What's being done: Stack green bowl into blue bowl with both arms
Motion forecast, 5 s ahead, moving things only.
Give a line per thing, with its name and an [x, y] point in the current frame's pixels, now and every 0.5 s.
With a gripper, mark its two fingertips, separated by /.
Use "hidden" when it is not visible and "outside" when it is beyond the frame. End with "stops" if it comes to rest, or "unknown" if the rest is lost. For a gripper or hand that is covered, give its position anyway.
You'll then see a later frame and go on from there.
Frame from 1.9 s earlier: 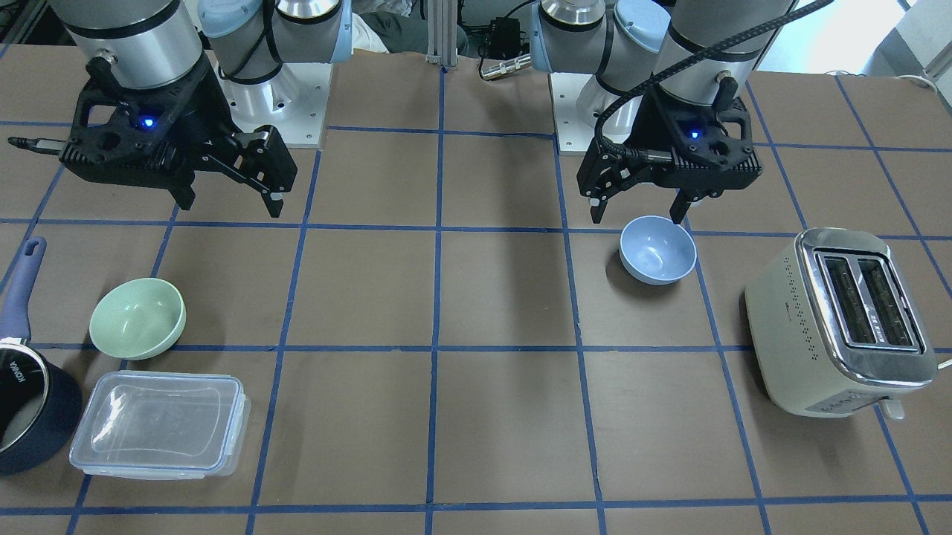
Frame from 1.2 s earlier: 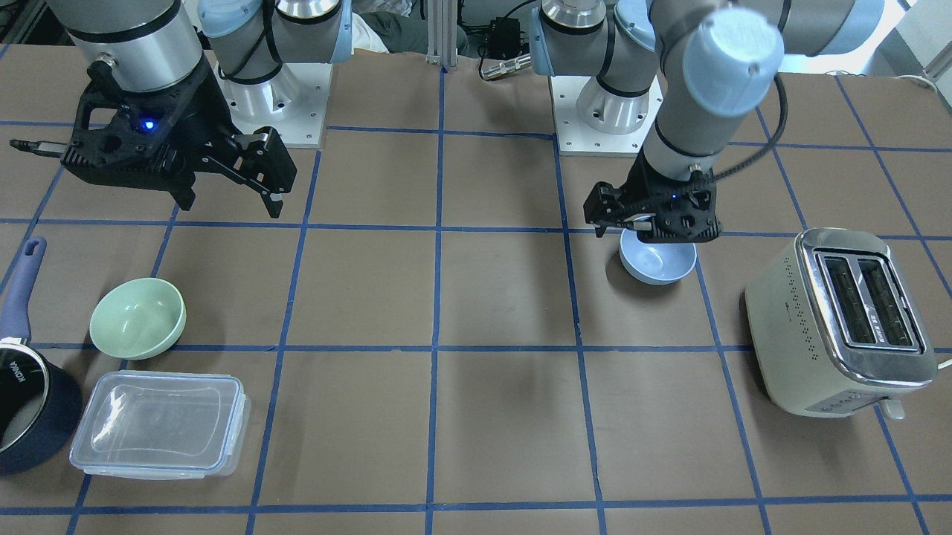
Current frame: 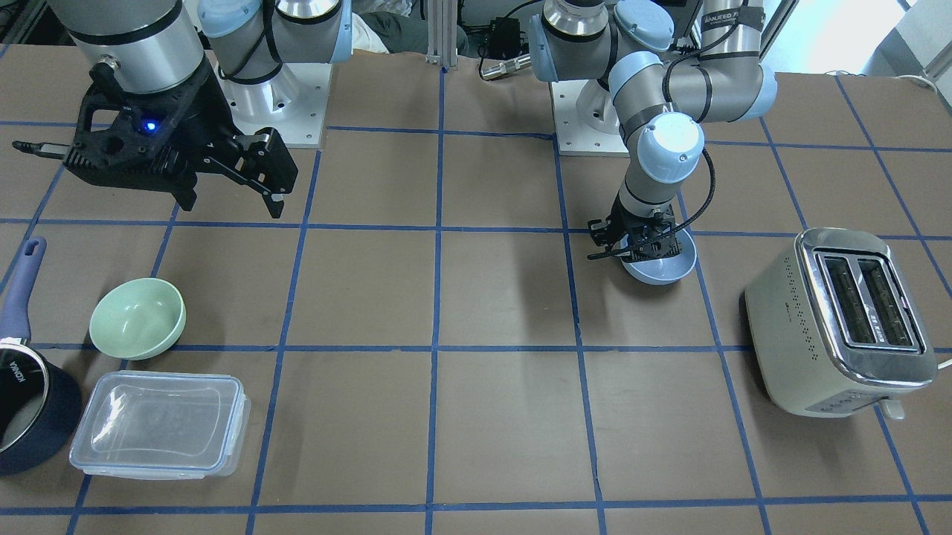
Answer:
blue bowl: [657, 250] [592, 276] [527, 302] [488, 328] [464, 355] [447, 371] [447, 364] stops
green bowl: [137, 318] [137, 318] [137, 318] [137, 318] [137, 318] [137, 318] [137, 318] [137, 318] [140, 317] [176, 310] [212, 303]
robot's left gripper: [630, 244]/[605, 248] [622, 259]/[619, 259] [505, 289]/[502, 289] [429, 333]/[426, 334] [416, 352]/[412, 352] [436, 362]/[403, 363] [542, 348]/[475, 346] [691, 264]/[618, 257] [691, 213]/[617, 213] [696, 206]/[619, 203] [704, 207]/[627, 203]
robot's right gripper: [276, 211]/[196, 204] [274, 211]/[194, 204] [275, 211]/[195, 204] [274, 212]/[194, 205] [259, 215]/[179, 209] [179, 233]/[104, 228] [133, 271]/[70, 270] [126, 308]/[74, 306] [117, 319]/[92, 318] [109, 318]/[106, 318] [159, 305]/[156, 305]

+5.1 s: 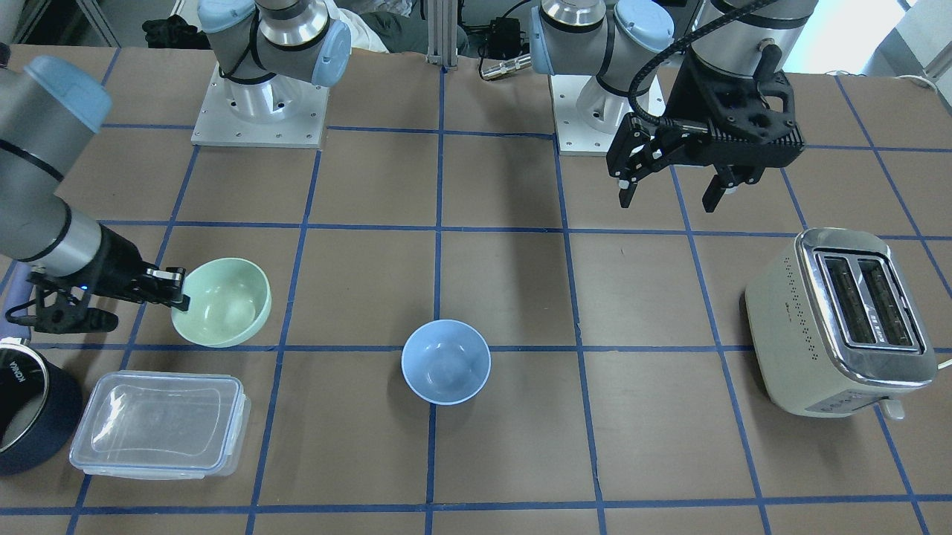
green bowl: [220, 302] [331, 328] [420, 350] [440, 359] stops
robot's right gripper: [184, 305]/[182, 305] [305, 319]/[302, 319] [384, 342]/[382, 341] [403, 351]/[400, 351] [407, 351]/[404, 351] [410, 347]/[373, 342] [368, 303]/[302, 292] [336, 248]/[258, 240] [327, 192]/[253, 187] [301, 181]/[226, 179] [254, 186]/[174, 185]

